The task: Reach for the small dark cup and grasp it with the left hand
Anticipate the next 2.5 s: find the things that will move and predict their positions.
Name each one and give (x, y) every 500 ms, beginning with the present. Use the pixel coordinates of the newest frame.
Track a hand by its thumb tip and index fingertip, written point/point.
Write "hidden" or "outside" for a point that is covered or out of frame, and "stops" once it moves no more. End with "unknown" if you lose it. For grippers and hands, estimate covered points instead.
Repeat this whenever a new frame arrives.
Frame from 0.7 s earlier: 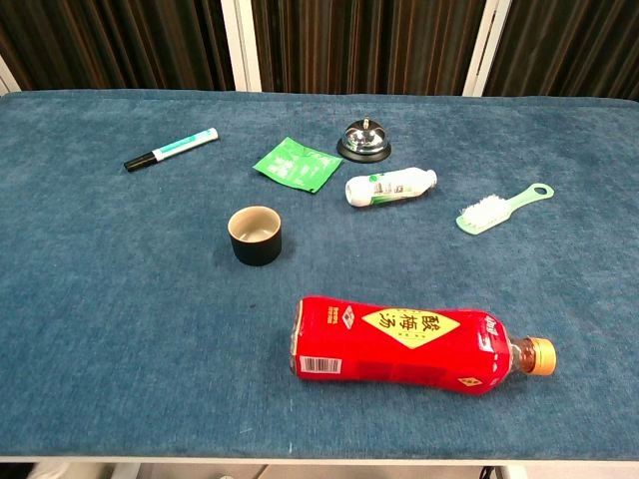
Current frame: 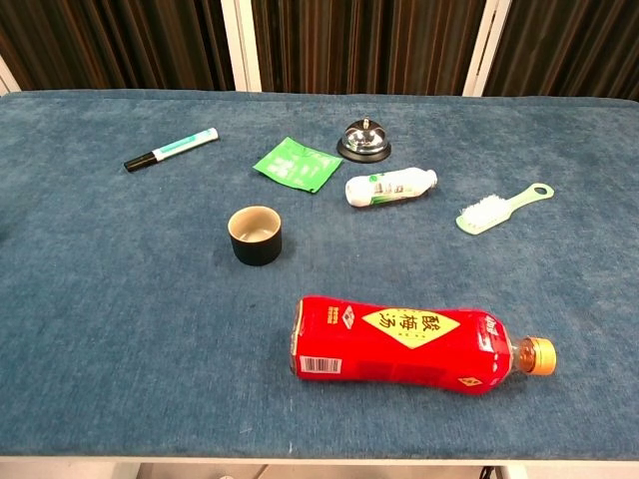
left robot hand: outside (86, 243)/(114, 132) (203, 270)/(224, 176) (252, 273)/(271, 195) (271, 266)/(286, 213) (264, 256)/(274, 217)

